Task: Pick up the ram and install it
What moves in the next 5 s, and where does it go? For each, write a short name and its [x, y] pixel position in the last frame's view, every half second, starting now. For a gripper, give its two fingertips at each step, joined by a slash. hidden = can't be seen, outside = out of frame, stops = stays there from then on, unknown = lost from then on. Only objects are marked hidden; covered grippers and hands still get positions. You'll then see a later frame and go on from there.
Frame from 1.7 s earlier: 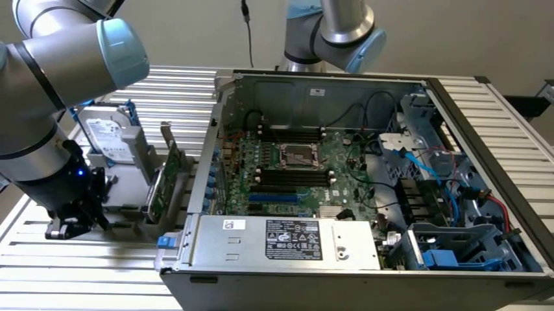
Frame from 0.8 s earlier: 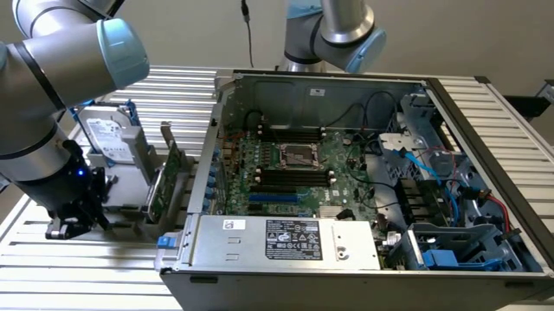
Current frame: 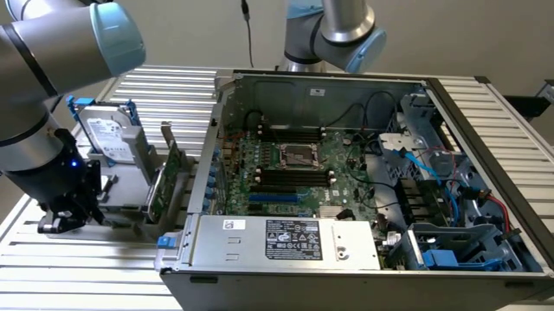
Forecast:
green RAM stick: [87, 222] [80, 216] [75, 209] [74, 201] [72, 194] [70, 187] [68, 180] [73, 174] [78, 168] [83, 162] [87, 157]
gripper: [95, 222]/[94, 224] [91, 216]/[90, 218] [87, 210]/[86, 212] [87, 204]/[86, 206] [85, 195]/[84, 198] [83, 188]/[82, 190] [82, 178]/[80, 180] [82, 168]/[80, 170] [81, 160]/[79, 162] [84, 154]/[83, 156] [96, 152]/[95, 154]

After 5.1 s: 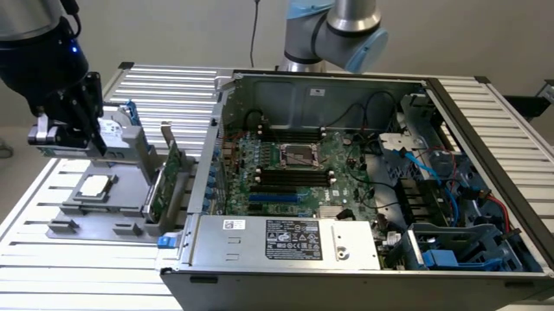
green RAM stick: [88, 155] [96, 152] [104, 148] [113, 144] [123, 143] [134, 141] [145, 140] [156, 138] [169, 136] [183, 133] [196, 131]
gripper: [98, 151]/[97, 153] [107, 148]/[107, 150] [117, 145]/[116, 147] [126, 142]/[125, 145] [136, 140]/[135, 143] [146, 139]/[146, 141] [158, 138]/[157, 140] [170, 136]/[169, 138] [182, 134]/[182, 136] [195, 132]/[195, 134] [208, 130]/[208, 132]

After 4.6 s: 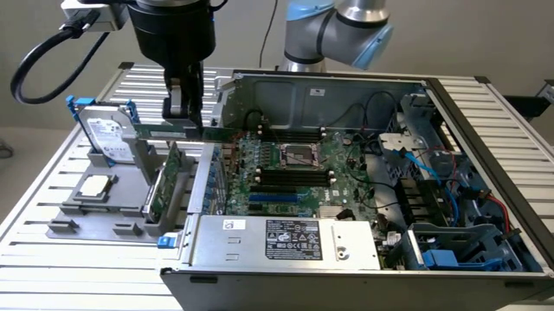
green RAM stick: [186, 133] [199, 131] [212, 129] [225, 127] [236, 124] [248, 120] [259, 117] [268, 113] [273, 107] [277, 102] [283, 98]
gripper: [197, 131]/[197, 134] [211, 129]/[211, 132] [224, 128]/[224, 130] [238, 126]/[238, 128] [250, 123]/[250, 125] [262, 121]/[262, 123] [272, 117]/[272, 119] [278, 112]/[278, 114] [282, 105]/[282, 107] [286, 101]/[286, 102] [291, 96]/[292, 98]

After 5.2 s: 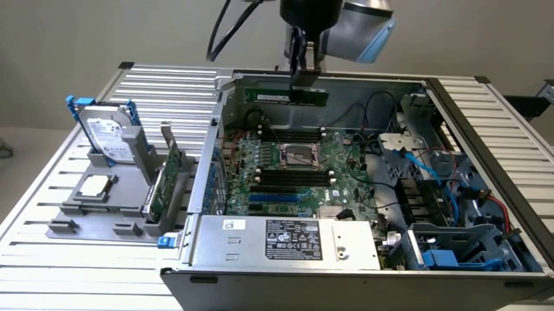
green RAM stick: [286, 97] [296, 97] [304, 97] [308, 98] [309, 99] [310, 100] [312, 101] stops
gripper: [295, 95]/[295, 97] [307, 95]/[307, 96] [312, 95]/[313, 97] [315, 96]/[316, 97] [317, 97]/[318, 99] [319, 98]/[320, 100] stops

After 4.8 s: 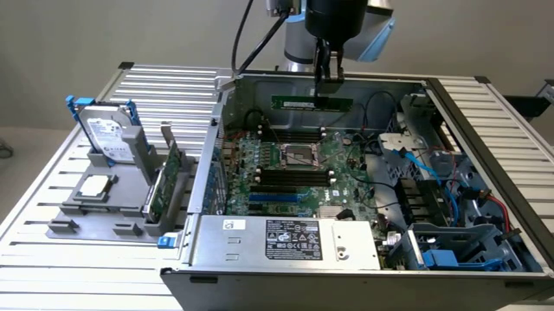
green RAM stick: [312, 104] [311, 107] [310, 110] [309, 114] [308, 118] [305, 123] [303, 127] [302, 131] [300, 135] [299, 138] [299, 142]
gripper: [319, 102]/[319, 103] [319, 102]/[319, 103] [318, 104]/[319, 105] [317, 111]/[318, 112] [316, 117]/[316, 119] [313, 122]/[314, 124] [311, 127]/[312, 128] [311, 129]/[311, 130] [308, 132]/[308, 134] [307, 136]/[307, 137] [307, 140]/[307, 142]

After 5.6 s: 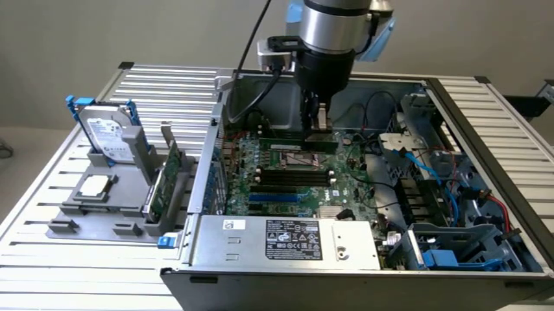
green RAM stick: [299, 146] [300, 150] [300, 154] [300, 157] [299, 161] [298, 163] [298, 166] [297, 168] stops
gripper: [306, 145]/[306, 146] [308, 148]/[309, 150] [308, 152]/[308, 154] [307, 155]/[307, 157] [306, 159]/[307, 161] [306, 162]/[306, 164] [305, 166]/[305, 167] [304, 167]/[304, 168] stops

